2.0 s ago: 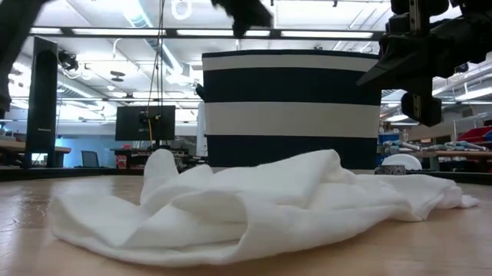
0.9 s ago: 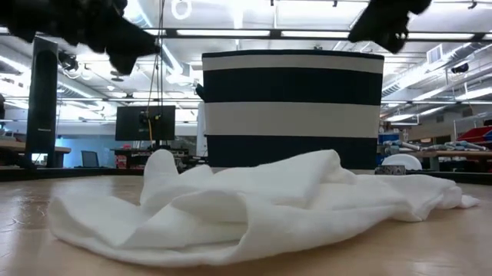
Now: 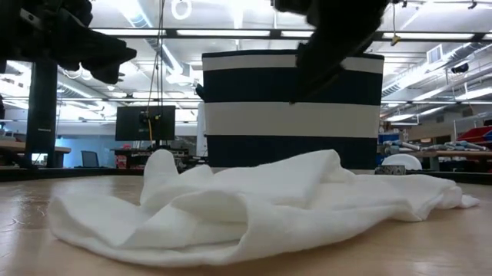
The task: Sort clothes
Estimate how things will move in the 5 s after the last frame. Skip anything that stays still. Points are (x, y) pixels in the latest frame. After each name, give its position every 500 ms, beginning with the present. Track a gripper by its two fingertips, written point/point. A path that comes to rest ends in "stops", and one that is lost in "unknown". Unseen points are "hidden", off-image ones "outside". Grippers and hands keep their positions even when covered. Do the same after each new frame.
white cloth: (254, 205) (249, 205) (234, 185) (220, 109) (219, 38) (243, 16) (286, 42) hidden hidden hidden hidden
robot's left gripper: (135, 52)/(125, 45) (133, 57)/(124, 49) (133, 60)/(123, 52) (137, 52)/(129, 46) (123, 52)/(115, 46) (122, 47)/(112, 40) stops
robot's right gripper: (300, 86)/(293, 101) (285, 175)/(274, 187) (249, 172)/(249, 173) (201, 75)/(202, 76) (207, 2)/(208, 3) outside (279, 22)/(280, 22) (262, 87)/(263, 87) (259, 134)/(260, 135) (255, 96)/(264, 104) (285, 29)/(292, 41)

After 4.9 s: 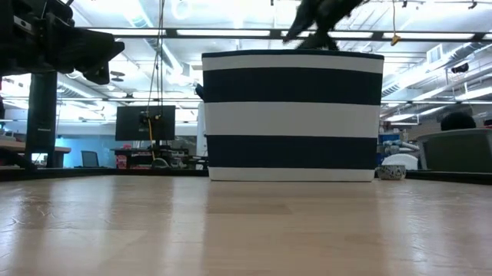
robot's right gripper: (281, 45)/(289, 57) outside (334, 40)/(331, 55) (340, 69)/(337, 80) (362, 87)/(356, 98) (377, 81)/(371, 91) (390, 78)/(384, 88) (398, 64)/(389, 74) (398, 68)/(389, 75) (380, 86)/(381, 90) (379, 78)/(380, 82)

